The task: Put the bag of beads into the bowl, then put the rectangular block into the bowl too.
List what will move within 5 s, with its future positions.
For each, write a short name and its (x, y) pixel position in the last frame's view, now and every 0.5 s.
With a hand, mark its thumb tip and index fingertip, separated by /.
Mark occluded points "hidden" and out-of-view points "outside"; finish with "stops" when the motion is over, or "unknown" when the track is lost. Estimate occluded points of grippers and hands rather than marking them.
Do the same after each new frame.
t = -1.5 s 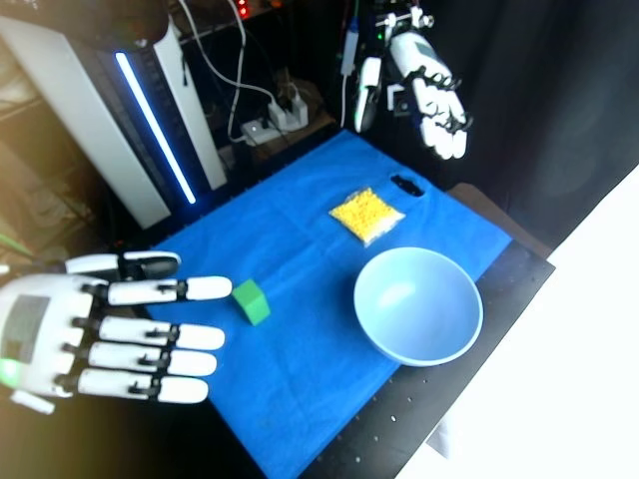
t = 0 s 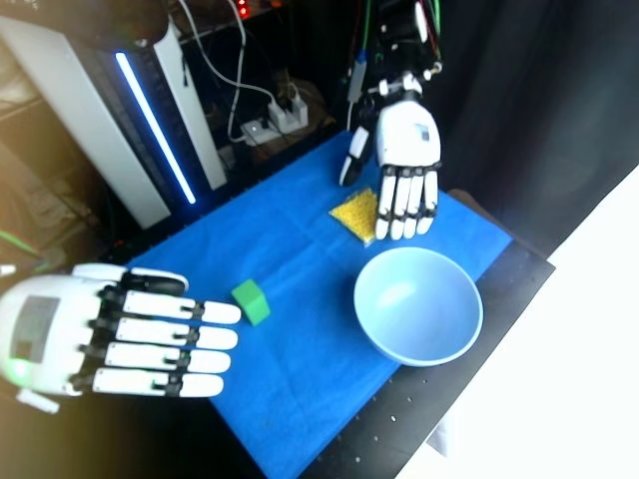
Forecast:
bag of yellow beads: (366, 216) (368, 206) (367, 182) (398, 191) (426, 245) (417, 295) (409, 313) stops
left robot hand: (186, 285)/(240, 314) (187, 287)/(240, 315) (189, 286)/(243, 312) (193, 286)/(248, 311) (201, 288)/(256, 311) (206, 287)/(262, 308) (215, 276)/(275, 283) (238, 278)/(298, 274) (250, 288)/(309, 290) (250, 295)/(303, 304) (251, 298)/(288, 309)
right robot hand: (344, 184)/(380, 237) (356, 193)/(372, 227) (357, 175)/(375, 197) (390, 181)/(426, 201) (417, 234)/(457, 259) (400, 231)/(474, 274) (365, 189)/(440, 223) (349, 162)/(406, 182) (354, 159)/(414, 171) stops

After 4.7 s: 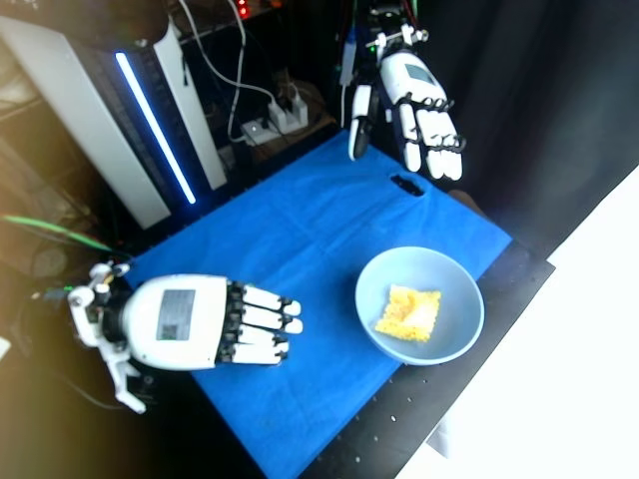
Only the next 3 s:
left robot hand: (250, 297)/(299, 309) (252, 298)/(281, 308) (258, 281)/(289, 296) (305, 231)/(347, 232) (306, 226)/(374, 226) (307, 221)/(401, 220) (308, 217)/(427, 214)
right robot hand: (354, 159)/(413, 170) (351, 162)/(410, 176) (346, 163)/(406, 181) (346, 164)/(405, 184) (347, 160)/(409, 178) (347, 156)/(413, 172) (347, 153)/(417, 167)

